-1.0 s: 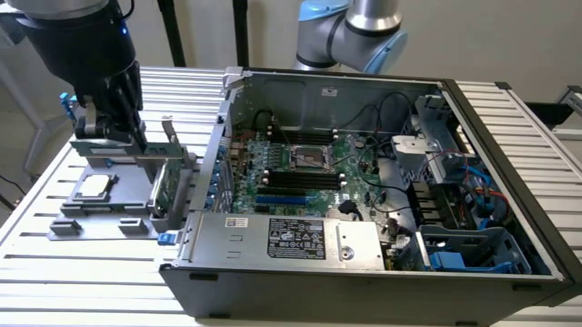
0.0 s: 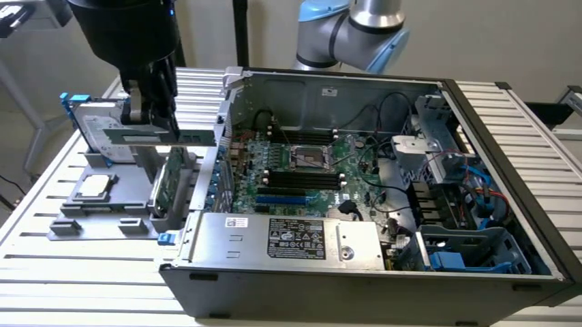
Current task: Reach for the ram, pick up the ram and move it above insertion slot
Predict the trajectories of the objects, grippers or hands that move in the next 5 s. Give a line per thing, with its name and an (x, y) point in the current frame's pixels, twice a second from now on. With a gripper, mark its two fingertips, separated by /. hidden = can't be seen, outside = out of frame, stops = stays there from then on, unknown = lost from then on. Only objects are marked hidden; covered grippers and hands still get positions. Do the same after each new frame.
green RAM stick: (160, 137) (179, 136) (197, 134) (215, 133) (233, 131) (249, 130) (266, 129) (283, 127) (290, 122) (298, 116) (304, 112)
black robot gripper: (169, 140)/(174, 135) (186, 138)/(190, 133) (204, 135)/(207, 131) (221, 133)/(224, 129) (240, 131)/(242, 127) (259, 130)/(260, 125) (278, 129)/(278, 124) (296, 127)/(296, 123) (303, 122)/(303, 117) (310, 116)/(309, 111) (314, 112)/(314, 108)

